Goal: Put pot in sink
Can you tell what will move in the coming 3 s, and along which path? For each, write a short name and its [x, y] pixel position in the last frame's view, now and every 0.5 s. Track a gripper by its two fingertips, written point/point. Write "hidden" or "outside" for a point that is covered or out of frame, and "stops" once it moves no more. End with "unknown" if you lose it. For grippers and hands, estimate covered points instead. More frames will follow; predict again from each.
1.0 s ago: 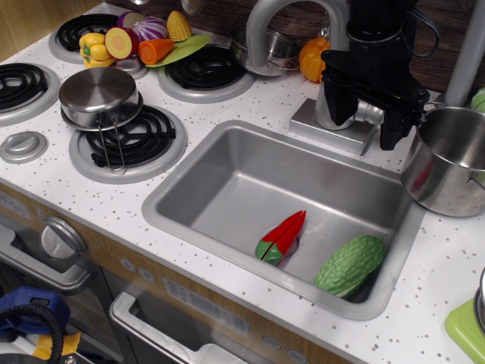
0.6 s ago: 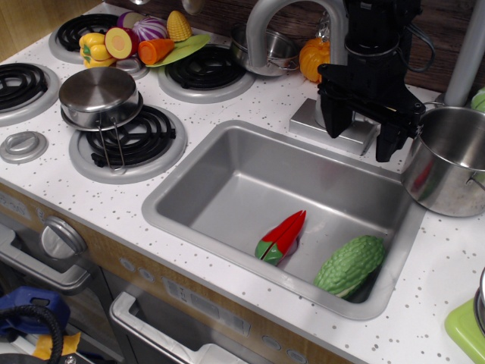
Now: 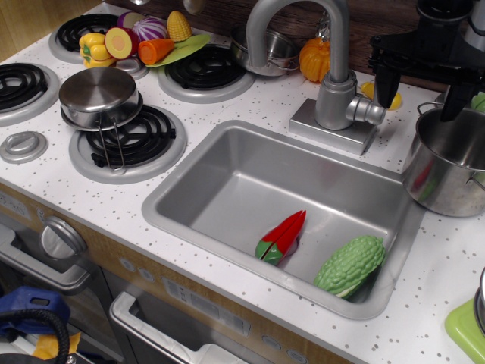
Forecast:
large steel pot: [452, 161] [452, 161] [449, 165] [421, 169] [381, 168] [310, 193] [305, 196]
black robot gripper: [384, 108]/[446, 121] [386, 135]/[445, 145] [383, 153]/[421, 156] [368, 150]/[385, 153] [330, 140]/[343, 145] [269, 160]/[279, 167] [270, 159]/[280, 167]

